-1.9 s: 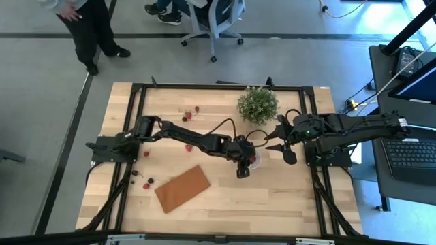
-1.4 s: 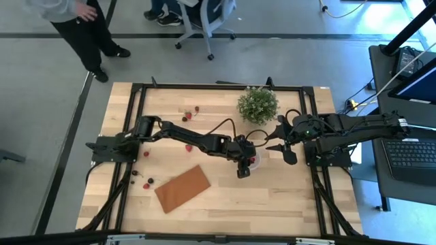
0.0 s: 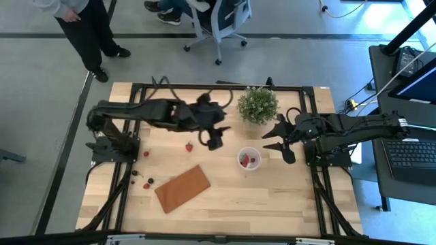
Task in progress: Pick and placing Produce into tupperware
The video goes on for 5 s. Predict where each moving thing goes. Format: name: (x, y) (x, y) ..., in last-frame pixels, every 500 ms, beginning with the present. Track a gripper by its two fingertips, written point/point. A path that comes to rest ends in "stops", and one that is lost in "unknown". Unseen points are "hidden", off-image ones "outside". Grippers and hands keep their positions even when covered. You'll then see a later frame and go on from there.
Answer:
dark blackberry: hidden (215, 144) (215, 144) hidden hidden hidden hidden hidden (227, 119) stops
robot's left gripper: (225, 114)/(228, 126) (208, 121)/(212, 131) (213, 134)/(214, 144) (216, 138)/(215, 147) (215, 142)/(215, 150) (215, 143)/(215, 148) (217, 134)/(217, 137) (225, 115)/(225, 120) (228, 117)/(229, 122) stops
robot's right gripper: (263, 147)/(262, 139) (260, 144)/(259, 135) (256, 131)/(256, 122) (247, 134)/(248, 126) (243, 132)/(244, 125) (243, 132)/(244, 125) (242, 131)/(245, 126) (237, 121)/(239, 119) (230, 120)/(232, 118) stops

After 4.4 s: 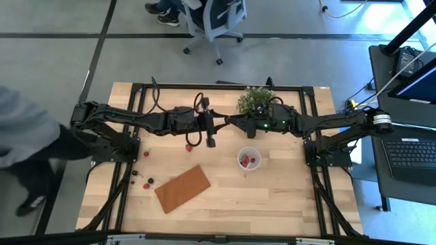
dark blackberry: (228, 120) (228, 119) (229, 119) (230, 118) (230, 118) (230, 118) (230, 118) (231, 124) (237, 142) (248, 155) (252, 156)
robot's left gripper: (229, 117)/(230, 122) (230, 116)/(231, 121) (231, 116)/(232, 122) (232, 115)/(233, 120) (233, 114)/(233, 120) (233, 113)/(233, 119) (233, 114)/(233, 121) (230, 116)/(231, 127) (215, 120)/(217, 131) (201, 124)/(206, 133) (201, 124)/(207, 132)
robot's right gripper: (229, 120)/(230, 117) (229, 119)/(230, 117) (229, 119)/(230, 117) (229, 118)/(229, 116) (229, 118)/(229, 116) (229, 119)/(229, 117) (229, 120)/(229, 118) (229, 122)/(229, 120) (236, 146)/(236, 143) (247, 158)/(247, 155) (252, 157)/(251, 153)

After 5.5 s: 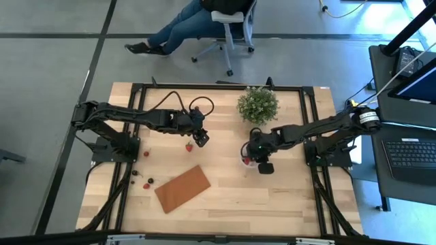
red strawberry with green leaves: (189, 147) (189, 147) (189, 147) (189, 147) hidden hidden hidden hidden hidden (230, 121) (231, 120)
robot's left gripper: (200, 124)/(207, 131) (200, 124)/(207, 131) (192, 131)/(200, 137) (184, 139)/(194, 142) (184, 145)/(194, 147) (186, 146)/(195, 149) (187, 145)/(192, 147) (195, 144)/(200, 147) (226, 124)/(228, 130) (232, 116)/(233, 123) (232, 116)/(234, 123)
robot's right gripper: (251, 161)/(251, 157) (252, 163)/(250, 156) (247, 156)/(245, 146) (251, 137)/(251, 126) (253, 136)/(253, 124) (254, 139)/(254, 128) (254, 139)/(254, 128) (254, 139)/(256, 129) (245, 136)/(247, 128) (238, 126)/(241, 118) (236, 125)/(240, 116)

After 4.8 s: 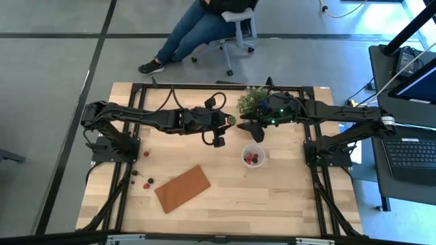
red strawberry with green leaves: (230, 120) (231, 119) (231, 117) (231, 116) (235, 118) (240, 121) (252, 146) (253, 152) (254, 155) (253, 158) (252, 161)
robot's left gripper: (232, 116)/(233, 123) (233, 115)/(235, 123) (235, 114)/(236, 122) (234, 111)/(235, 118) (233, 110)/(235, 119) (222, 117)/(227, 130) (214, 125)/(220, 137) (213, 127)/(221, 137) (213, 130)/(220, 141) (187, 147)/(195, 157) (162, 162)/(171, 172)
robot's right gripper: (238, 126)/(240, 118) (234, 123)/(240, 113) (224, 121)/(230, 113) (225, 117)/(228, 114) (225, 118)/(228, 115) (235, 126)/(237, 121) (248, 150)/(249, 144) (251, 155)/(251, 149) (253, 159)/(254, 149) (253, 159)/(254, 149) (246, 156)/(246, 145)

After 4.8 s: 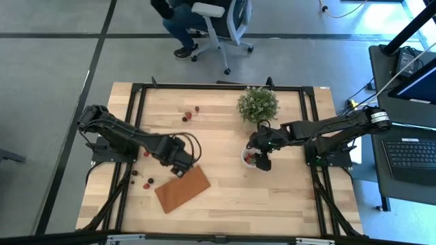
brown rectangular mat: (183, 189) (183, 189) (183, 189) (181, 186) (184, 180) (187, 176) stops
robot's left gripper: (165, 157)/(175, 166) (151, 172)/(161, 181) (149, 181)/(160, 187) (148, 182)/(159, 188) (153, 174)/(165, 178) (154, 170)/(166, 174) (147, 164)/(159, 167) (148, 167)/(160, 170) (150, 167)/(159, 169) stops
robot's right gripper: (249, 157)/(249, 147) (244, 156)/(244, 145) (242, 155)/(242, 144) (242, 155)/(242, 144) (240, 153)/(240, 142) (240, 152)/(240, 141) (239, 147)/(240, 137) stops

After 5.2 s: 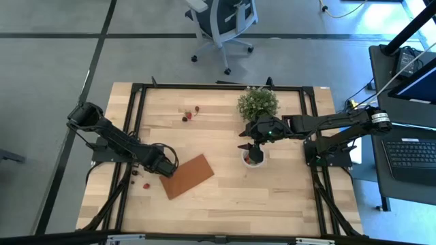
robot's left gripper: (155, 169)/(155, 169) (175, 155)/(175, 155) (211, 133)/(211, 133) (225, 128)/(225, 128) (228, 125)/(228, 125) (230, 124)/(230, 124) (230, 125)/(230, 125) (230, 124)/(230, 124) (230, 123)/(230, 124) (217, 125)/(220, 132) (212, 134)/(214, 141)
robot's right gripper: (238, 147)/(239, 136) (239, 147)/(240, 137) (233, 143)/(234, 132) (228, 137)/(229, 124) (226, 131)/(227, 118) (223, 129)/(224, 120) (222, 127)/(223, 120) (222, 126)/(223, 120) (223, 126)/(224, 120) (232, 131)/(233, 126) (244, 149)/(245, 144)

